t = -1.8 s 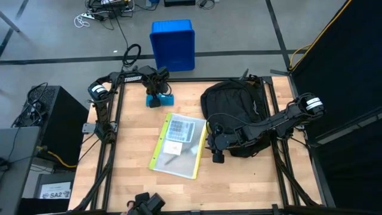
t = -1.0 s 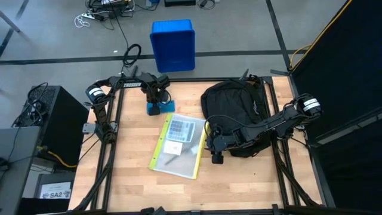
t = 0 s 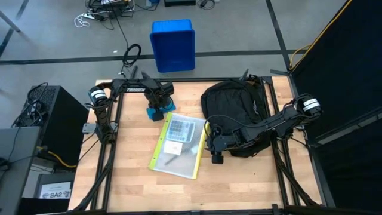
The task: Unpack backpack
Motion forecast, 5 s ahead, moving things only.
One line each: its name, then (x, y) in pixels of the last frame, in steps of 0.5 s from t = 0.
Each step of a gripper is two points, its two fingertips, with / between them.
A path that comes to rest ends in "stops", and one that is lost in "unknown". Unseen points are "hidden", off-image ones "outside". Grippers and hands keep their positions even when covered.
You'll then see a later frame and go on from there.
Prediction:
blue whiteboard eraser: (161, 110) (162, 110) (162, 110) (162, 110) (161, 111) (160, 114) (159, 117) stops
robot's left gripper: (154, 108)/(157, 120) (154, 109)/(158, 120) (155, 110)/(158, 119) (155, 106)/(158, 115) (156, 106)/(158, 116) (154, 105)/(157, 114) (150, 103)/(152, 107) (155, 110)/(157, 114) (155, 113)/(161, 123) stops

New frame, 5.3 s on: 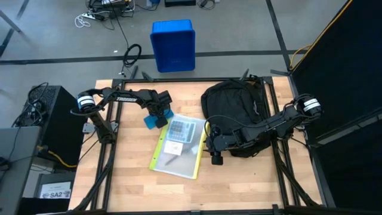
blue whiteboard eraser: (159, 118) (158, 114) (158, 109) (164, 109) (174, 111) (183, 115) (189, 121) (195, 122) (216, 149) (213, 149) (208, 146)
robot's left gripper: (156, 116)/(161, 124) (156, 112)/(161, 120) (158, 105)/(162, 114) (163, 100)/(167, 111) (168, 105)/(172, 116) (178, 110)/(182, 121) (181, 116)/(181, 116) (182, 122)/(185, 129) (192, 133)/(195, 141) (199, 140)/(200, 147) (181, 129)/(183, 135)
robot's right gripper: (203, 150)/(203, 143) (203, 149)/(203, 143) (202, 149)/(202, 143) (192, 128)/(193, 122) (187, 112)/(189, 106) (187, 114)/(188, 108) (188, 115)/(188, 115) (194, 117)/(194, 116) (217, 155)/(217, 154) (210, 153)/(210, 153) (204, 149)/(204, 149)

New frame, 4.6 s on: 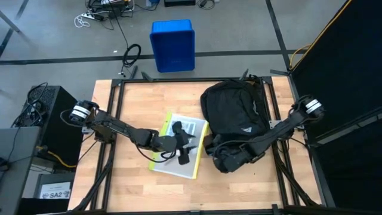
blue whiteboard eraser: (212, 147) (207, 146) (203, 146) (198, 145) (196, 145) (196, 145) (196, 144) (195, 144) stops
robot's left gripper: (197, 137)/(198, 145) (176, 130)/(178, 135) (173, 129)/(175, 134) (174, 130)/(175, 135) (175, 130)/(176, 135) (190, 152)/(190, 159) (190, 163)/(190, 173) (188, 164)/(189, 175) (189, 162)/(191, 177) (192, 157)/(195, 168) (196, 162)/(196, 162)
robot's right gripper: (208, 152)/(208, 152) (203, 149)/(203, 149) (197, 151)/(197, 150) (194, 147)/(194, 147) (194, 150)/(192, 147) (194, 149)/(191, 145) (194, 149)/(191, 145) stops

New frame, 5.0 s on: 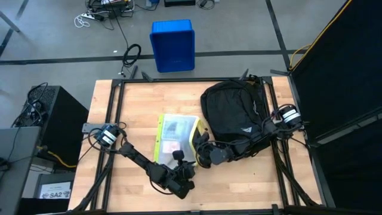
black backpack: (236, 118) (236, 118) (236, 118) (236, 118) (236, 118) (237, 118) (237, 118) (238, 118) (237, 112) (239, 110) (233, 114)
robot's left gripper: (196, 162)/(196, 162) (196, 163)/(196, 163) (196, 163)/(196, 163) (196, 163)/(196, 163) (196, 164)/(196, 164) (196, 164)/(196, 164) (196, 159)/(196, 159) (192, 158)/(192, 158) (183, 160)/(183, 160) (179, 161)/(179, 161) (179, 162)/(179, 162)
robot's right gripper: (193, 149)/(191, 142) (196, 157)/(194, 149) (204, 158)/(202, 149) (203, 131)/(202, 124) (199, 124)/(199, 117) (200, 121)/(200, 121) (208, 121)/(208, 121) (214, 129)/(214, 129) (210, 122)/(210, 120) (216, 127)/(214, 123) (210, 126)/(207, 122)

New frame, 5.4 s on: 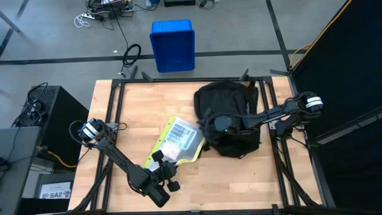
blue whiteboard eraser: (193, 149) (193, 149) (193, 149) (193, 149) (193, 149) (193, 149) (193, 149) (193, 149) (194, 155) (194, 163) (192, 169)
clear zip pouch with yellow trim: (176, 146) (177, 146) (177, 147) (177, 147) (177, 147) (177, 147) (177, 147) (177, 147) (177, 150) (177, 155) (177, 157)
black backpack: (229, 117) (239, 107) (238, 115) (237, 116) (237, 116) (237, 116) (237, 117) (237, 117) (237, 121) (236, 127) (235, 131)
robot's right gripper: (199, 128)/(197, 123) (222, 118)/(221, 115) (218, 124)/(217, 120) (218, 123)/(217, 120) (212, 130)/(208, 123) (195, 130)/(194, 123) (207, 120)/(207, 116) (209, 129)/(207, 125) (208, 139)/(204, 131) (210, 151)/(206, 145) (207, 157)/(205, 155)

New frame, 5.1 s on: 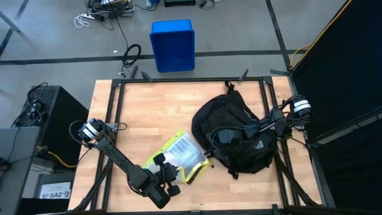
blue whiteboard eraser: (192, 170) (192, 169) (192, 168) (194, 162) (196, 150) (192, 139) stops
clear zip pouch with yellow trim: (177, 158) (177, 158) (177, 158) (185, 159) (187, 152) (183, 144) stops
robot's left gripper: (180, 168)/(180, 168) (180, 167)/(180, 167) (181, 167)/(181, 167) (180, 164)/(180, 164) (164, 153)/(164, 153) (152, 145)/(152, 145) (153, 140)/(154, 142) (154, 132)/(161, 143) (193, 141)/(197, 154) (202, 134)/(206, 144) (203, 129)/(206, 136)
robot's right gripper: (206, 158)/(205, 156) (210, 164)/(205, 158) (204, 160)/(204, 160) (206, 155)/(206, 155) (216, 146)/(216, 146) (211, 133)/(211, 133) (207, 136)/(207, 136) stops

